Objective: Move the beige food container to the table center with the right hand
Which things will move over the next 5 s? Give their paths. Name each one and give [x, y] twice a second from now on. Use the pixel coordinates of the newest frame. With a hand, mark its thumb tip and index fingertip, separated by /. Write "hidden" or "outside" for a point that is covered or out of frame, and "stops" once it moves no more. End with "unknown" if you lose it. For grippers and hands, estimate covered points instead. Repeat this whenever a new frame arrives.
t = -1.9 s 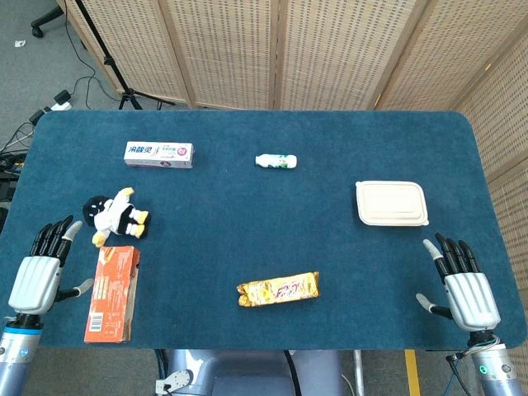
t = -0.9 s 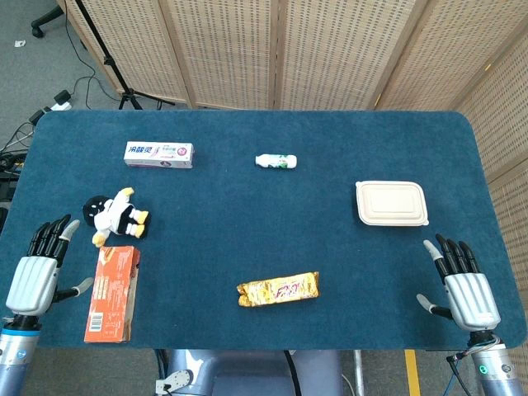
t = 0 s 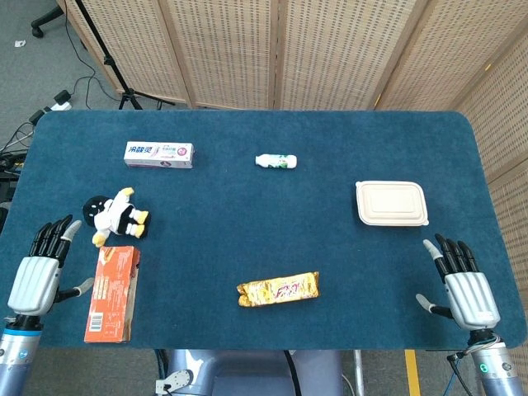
beige food container: [392, 204] [392, 204] [392, 204] [392, 204] [392, 204] [392, 204] [392, 204] [388, 205] [375, 212] [365, 220] [364, 220]
left robot hand: [93, 279]/[80, 221] [92, 278]/[78, 219] [93, 279]/[80, 220] [95, 279]/[82, 221] [95, 279]/[83, 221] [97, 280]/[85, 222] [99, 280]/[87, 222] [100, 280]/[89, 223] stops
right robot hand: [417, 295]/[424, 241] [417, 280]/[428, 224] [408, 257]/[423, 200] [396, 235]/[411, 187] [393, 219]/[408, 177] [398, 214]/[413, 178] [402, 213]/[419, 178] [398, 215]/[413, 181] [383, 221]/[395, 186] [379, 221]/[390, 185] [385, 219]/[398, 183]

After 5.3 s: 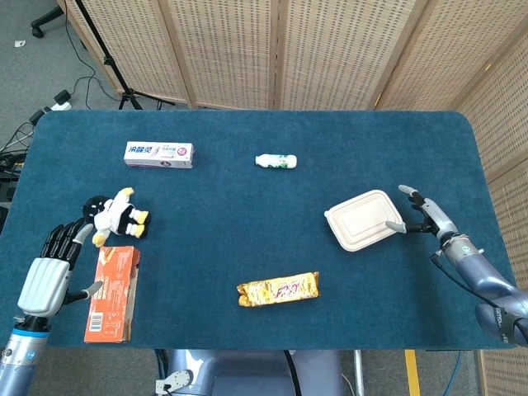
beige food container: [364, 220] [364, 220] [353, 223] [343, 225] [330, 230] [319, 232] [308, 234] [295, 239] [284, 243] [276, 245] [271, 246]
left robot hand: [101, 282]/[92, 224] [101, 282]/[92, 224] [101, 283]/[91, 224] [100, 283]/[90, 224] [99, 282]/[88, 223] [99, 281]/[87, 223] [98, 281]/[86, 222] [96, 281]/[83, 222] stops
right robot hand: [386, 223]/[399, 186] [377, 233]/[389, 195] [363, 239]/[374, 199] [351, 243]/[362, 203] [338, 248]/[348, 207] [327, 253]/[336, 211] [317, 257]/[326, 214] [307, 261]/[315, 216] [295, 267]/[303, 222] [288, 271]/[295, 226] [297, 264]/[305, 216]

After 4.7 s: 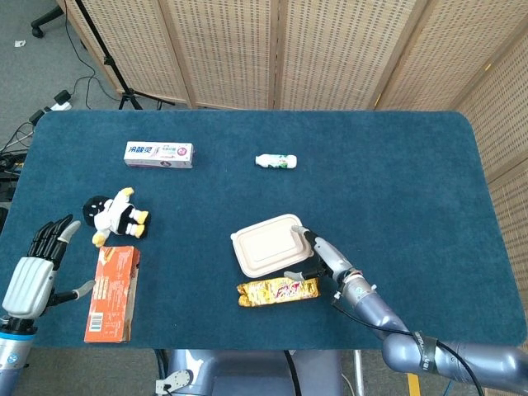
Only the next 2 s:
left robot hand: [94, 281]/[79, 222] [94, 281]/[80, 222] [99, 283]/[88, 225] stops
right robot hand: [285, 273]/[292, 227] [304, 258]/[314, 210] [361, 262]/[367, 209] [426, 266]/[437, 214] [439, 275]/[454, 223]

